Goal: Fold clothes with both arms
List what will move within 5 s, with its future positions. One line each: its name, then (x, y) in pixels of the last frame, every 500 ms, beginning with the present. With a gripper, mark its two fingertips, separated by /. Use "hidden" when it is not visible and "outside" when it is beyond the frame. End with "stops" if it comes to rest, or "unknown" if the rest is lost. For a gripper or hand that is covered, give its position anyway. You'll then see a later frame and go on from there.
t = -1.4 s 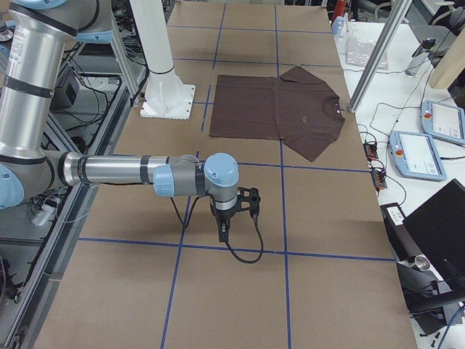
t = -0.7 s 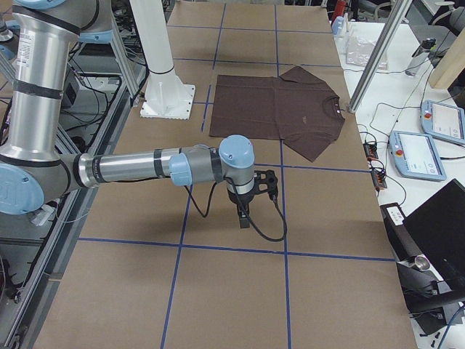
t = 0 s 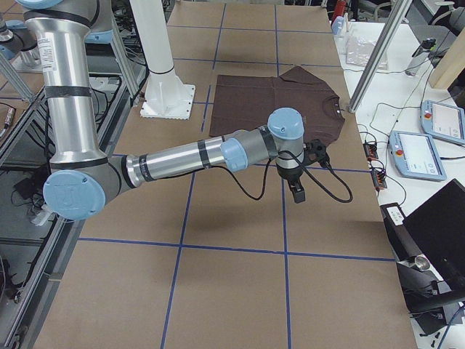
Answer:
robot's right gripper: (289, 178)/(298, 200) (307, 153)/(314, 173) (309, 138)/(311, 153) (309, 146)/(310, 156) (310, 148)/(312, 157) (310, 152)/(312, 161) (310, 154)/(312, 162) (311, 155)/(312, 162) (313, 155)/(313, 156) (313, 135)/(313, 136) (308, 123)/(308, 124)

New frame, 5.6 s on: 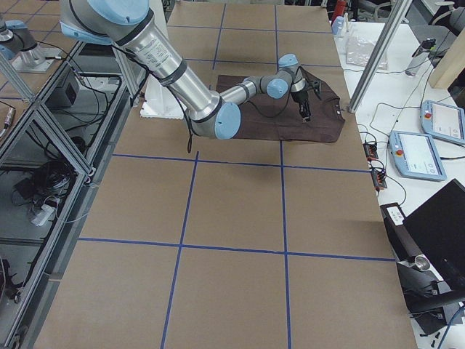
robot's left gripper: outside outside (289, 9)/(284, 15) (294, 39)/(293, 44) (297, 57)/(297, 61) (299, 63)/(300, 67) (298, 65)/(298, 70) (297, 66)/(298, 70) (297, 67)/(298, 71) (298, 69)/(298, 69) (302, 69)/(302, 69)
robot's right gripper: (309, 117)/(309, 120) (313, 99)/(313, 111) (313, 104)/(318, 119) (307, 128)/(314, 145) (305, 132)/(313, 150) stops

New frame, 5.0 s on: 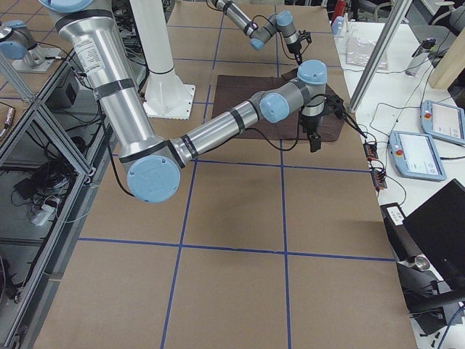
robot's left gripper: (302, 70)/(302, 70) (302, 79)/(302, 79) (300, 81)/(300, 81) (299, 75)/(298, 82) (283, 65)/(281, 72) (255, 64)/(253, 69) (231, 68)/(230, 73) (220, 75)/(220, 79) stops
robot's right gripper: (306, 133)/(313, 151) (306, 133)/(313, 151) (306, 133)/(313, 150) (304, 128)/(309, 146) (278, 111)/(279, 127) (241, 100)/(238, 115) (220, 101)/(215, 116) (215, 107)/(211, 122) stops

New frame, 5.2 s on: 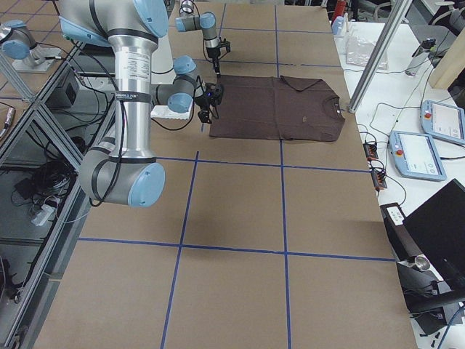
dark brown T-shirt: (276, 108) (276, 108) (276, 108) (276, 108) (276, 108) (276, 108) (274, 107) (265, 103) (255, 100) (253, 100) (258, 102)
robot's left gripper: (219, 77)/(219, 78) (219, 77)/(219, 77) (220, 77)/(220, 77) (222, 76)/(222, 76) (222, 76)/(222, 76) (222, 76)/(222, 76) (223, 75)/(223, 75) (222, 75)/(222, 75) (213, 52)/(213, 53) (207, 34)/(207, 34) (240, 44)/(240, 44)
robot's right gripper: (215, 107)/(210, 123) (216, 111)/(211, 126) (218, 126)/(214, 135) (216, 129)/(213, 137) (214, 132)/(211, 139) (212, 132)/(210, 138) (212, 133)/(211, 136) (212, 133)/(212, 133) (204, 108)/(204, 108) (199, 89)/(199, 89) (230, 89)/(230, 89)

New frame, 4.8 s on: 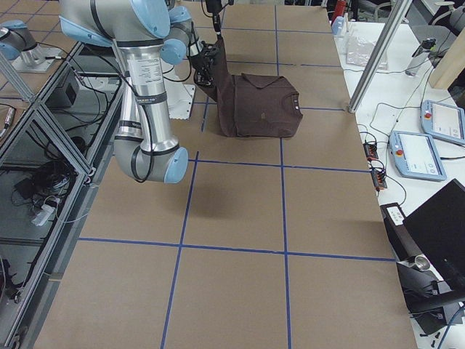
dark brown T-shirt: (254, 102) (262, 102) (265, 103) stops
robot's left gripper: (221, 40)/(221, 40) (256, 44)/(256, 44) (277, 55)/(277, 55) (287, 68)/(287, 68) (287, 70)/(287, 70) (287, 65)/(285, 71) (271, 57)/(268, 64) (252, 68)/(251, 70) (245, 73)/(244, 76) (242, 75)/(242, 77) (242, 76)/(241, 78)
robot's right gripper: (213, 88)/(213, 88) (250, 93)/(249, 93) (279, 110)/(279, 110) (290, 123)/(290, 124) (291, 129)/(291, 129) (293, 123)/(291, 130) (293, 117)/(291, 130) stops

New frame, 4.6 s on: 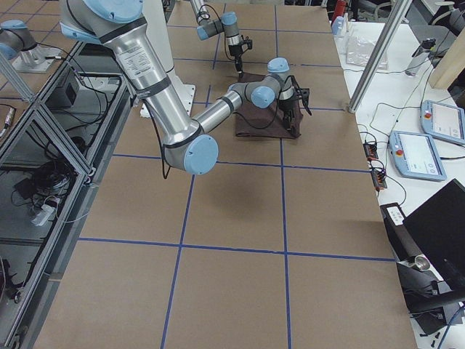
dark brown T-shirt: (268, 105) (268, 103) (268, 101) (279, 96) (288, 93) (293, 92) stops
robot's left gripper: (242, 75)/(241, 78) (242, 76)/(242, 77) (249, 72)/(249, 72) (283, 63)/(283, 63) (309, 66)/(309, 66) (313, 62)/(312, 67) (309, 53)/(306, 61) (306, 52)/(303, 60) stops
robot's right gripper: (292, 118)/(290, 131) (292, 118)/(290, 131) (292, 118)/(290, 131) (292, 117)/(290, 131) (291, 114)/(289, 128) (287, 111)/(286, 124) (288, 103)/(287, 116) (287, 105)/(285, 113) (284, 108)/(283, 115) (281, 110)/(280, 117) (281, 111)/(280, 115)

